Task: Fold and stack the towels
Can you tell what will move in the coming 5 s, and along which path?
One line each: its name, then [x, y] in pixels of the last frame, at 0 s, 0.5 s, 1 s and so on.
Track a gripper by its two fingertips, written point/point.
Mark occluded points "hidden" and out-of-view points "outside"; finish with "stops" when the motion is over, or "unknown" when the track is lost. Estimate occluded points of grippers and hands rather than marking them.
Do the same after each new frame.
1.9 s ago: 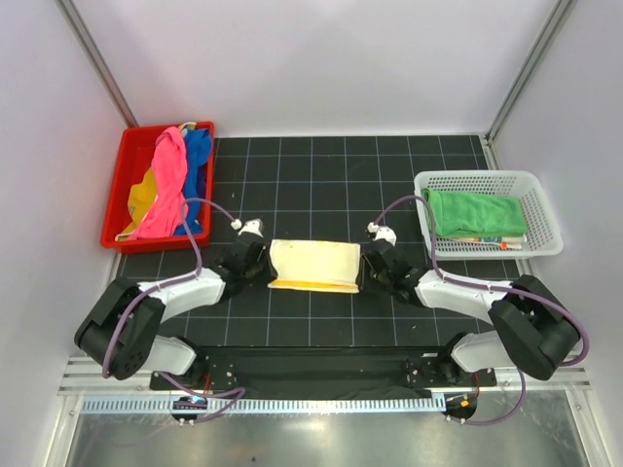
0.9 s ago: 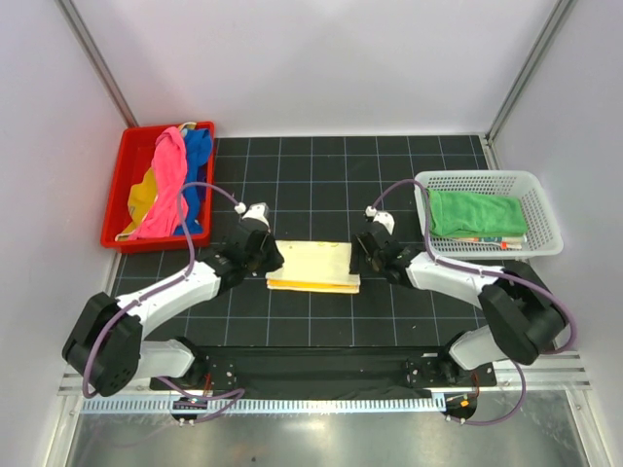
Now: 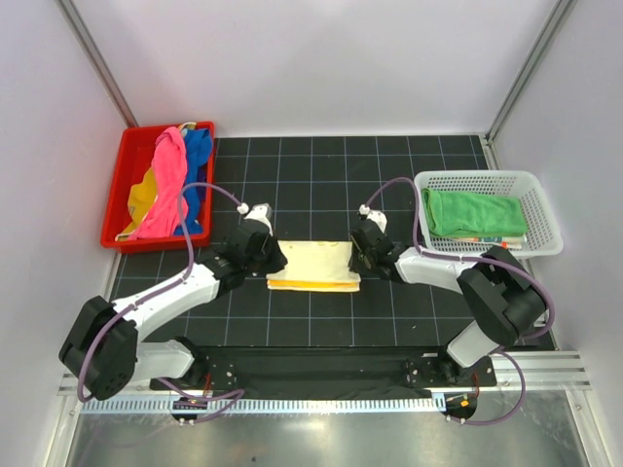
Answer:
pale yellow towel: [314, 266] [336, 258] [373, 233] [412, 210] [428, 204] [436, 201] [447, 198] [463, 201] [473, 203] [473, 206] [474, 208]
robot's left gripper: [286, 260]/[286, 260] [287, 251]/[287, 251] [276, 260]/[276, 260] [256, 276]/[256, 276] [248, 275]/[249, 276] stops
robot's right gripper: [351, 265]/[354, 265] [370, 256]/[373, 255] [402, 212]/[404, 211] [444, 192]/[446, 191] [469, 190]/[471, 190] [478, 193]/[481, 193] [486, 193]/[488, 193] [502, 194]/[504, 194] [513, 195]/[515, 195] [503, 202]/[524, 200] [492, 169]/[519, 175]

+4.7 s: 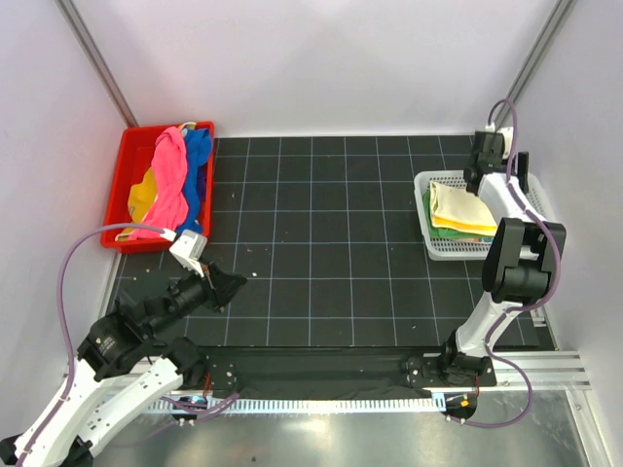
pink towel: [165, 187] [165, 187] [165, 187] [165, 187] [165, 187] [165, 187] [165, 186] [169, 184] [195, 187] [254, 220] [300, 255]
robot's left gripper: [245, 276]/[247, 277] [241, 271]/[245, 272] [223, 229]/[240, 226] [166, 184]/[177, 176] [164, 179]/[178, 169] [168, 190]/[179, 183] [175, 189]/[175, 189] [180, 170]/[180, 170] [248, 174]/[248, 174] [329, 230]/[329, 230] [355, 275]/[357, 275]
robot's right gripper: [502, 190]/[528, 191] [436, 171]/[464, 178] [390, 208]/[417, 212] [377, 208]/[403, 210] [375, 208]/[401, 210] [375, 210]/[401, 212] [375, 210]/[400, 212] [375, 210]/[400, 212] [376, 209]/[401, 211] [382, 207]/[408, 210] [384, 209]/[410, 213]

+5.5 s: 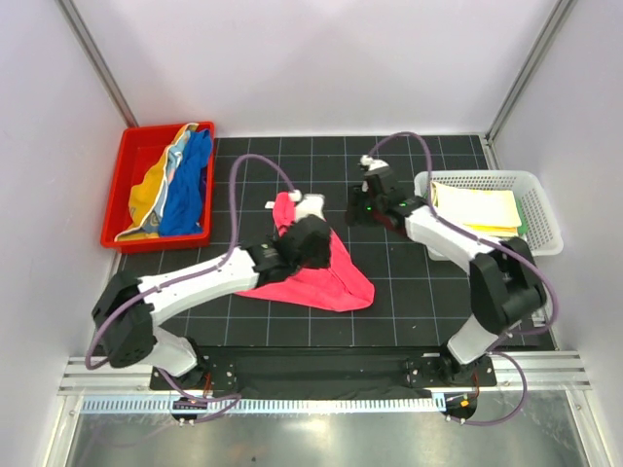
pink towel: [311, 263] [311, 263] [311, 263] [311, 263] [312, 261] [318, 253] [320, 252] [320, 252] [320, 249] [318, 242] [317, 236]
robot's left gripper: [318, 252]/[330, 253] [273, 253]/[287, 251] [261, 257]/[275, 255] [259, 258]/[273, 256] [260, 256]/[274, 254] [278, 213]/[290, 210] [274, 188]/[287, 186] [278, 192]/[292, 191] [279, 193]/[291, 193] [287, 194]/[288, 194] [281, 188]/[281, 188]
robot's right gripper: [347, 218]/[365, 217] [298, 215]/[315, 211] [299, 218]/[312, 215] [307, 216]/[313, 215] [331, 206]/[333, 206] [361, 195]/[362, 195] [359, 193]/[369, 194] [361, 201]/[375, 201] [364, 200]/[378, 201] [362, 199]/[371, 200] [367, 197]/[367, 197]

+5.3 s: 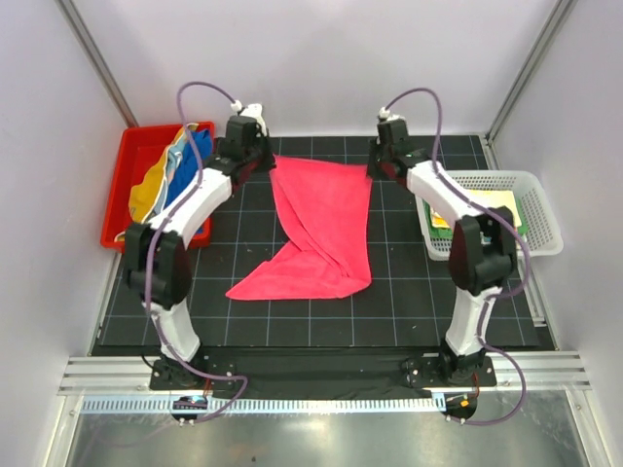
pink towel: [316, 233] [316, 209] [314, 202] [312, 212] [316, 226] [322, 233] [320, 224] [314, 211] [310, 199] [310, 202] [310, 212]
robot's left gripper: [274, 159]/[274, 159] [265, 151]/[265, 151] [242, 138]/[242, 138] [218, 167]/[218, 167] [211, 170]/[211, 170] [261, 135]/[261, 135] [264, 116]/[264, 116] [264, 109]/[264, 109] [261, 101]/[261, 101] [262, 111]/[262, 111] [259, 134]/[259, 134]
robot's right gripper: [370, 172]/[371, 172] [384, 129]/[384, 129] [400, 114]/[401, 114] [417, 126]/[418, 126] [423, 137]/[423, 136] [378, 109]/[379, 109] [364, 115]/[364, 116] [358, 113]/[359, 113] [357, 102]/[357, 102] [354, 110]/[355, 110] [356, 130]/[356, 130]

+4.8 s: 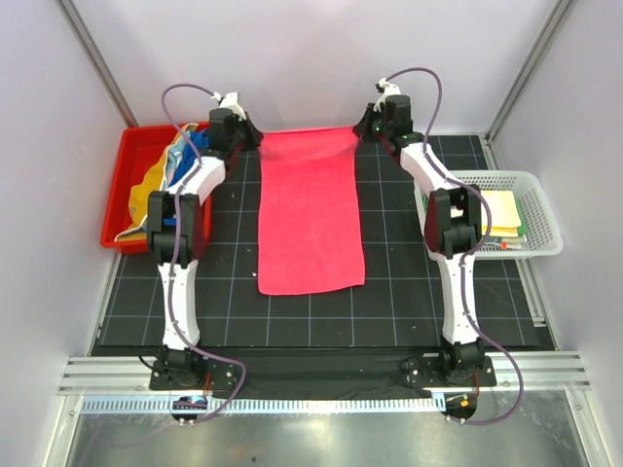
pink towel: [310, 211] [310, 214] [310, 227] [310, 236] [311, 241] [311, 243] stops
robot's left gripper: [261, 134]/[261, 134] [255, 143]/[255, 143] [260, 164]/[260, 164] [258, 186]/[258, 186] [261, 207]/[261, 207] [259, 219]/[259, 219] [258, 239]/[258, 239] [256, 240]/[256, 240] [258, 254]/[258, 254] [261, 270]/[261, 270] [259, 252]/[259, 252]
robot's right gripper: [355, 130]/[356, 130] [355, 138]/[356, 138] [362, 169]/[362, 169] [361, 183]/[362, 183] [363, 202]/[364, 202] [365, 208]/[366, 209] [364, 233]/[364, 233] [365, 229]/[366, 229] [365, 241]/[366, 241] [364, 256]/[365, 256] [366, 238]/[367, 239]

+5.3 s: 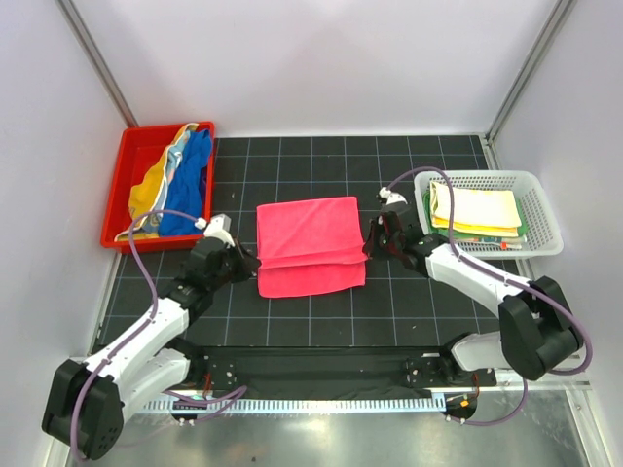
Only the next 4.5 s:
robot's left gripper: [258, 260]/[258, 260] [260, 275]/[260, 275] [256, 277]/[260, 275] [264, 260]/[267, 259] [273, 272]/[276, 271] [278, 278]/[280, 277] [275, 282]/[277, 281] [272, 286]/[274, 286] [268, 285]/[269, 285] [264, 245]/[268, 244]
robot's right gripper: [366, 249]/[366, 249] [363, 266]/[367, 266] [365, 261]/[376, 261] [358, 251]/[370, 251] [358, 256]/[367, 256] [361, 262]/[365, 262] [365, 270]/[368, 270] [369, 276]/[373, 276] [375, 275]/[383, 276] [362, 239]/[371, 239]

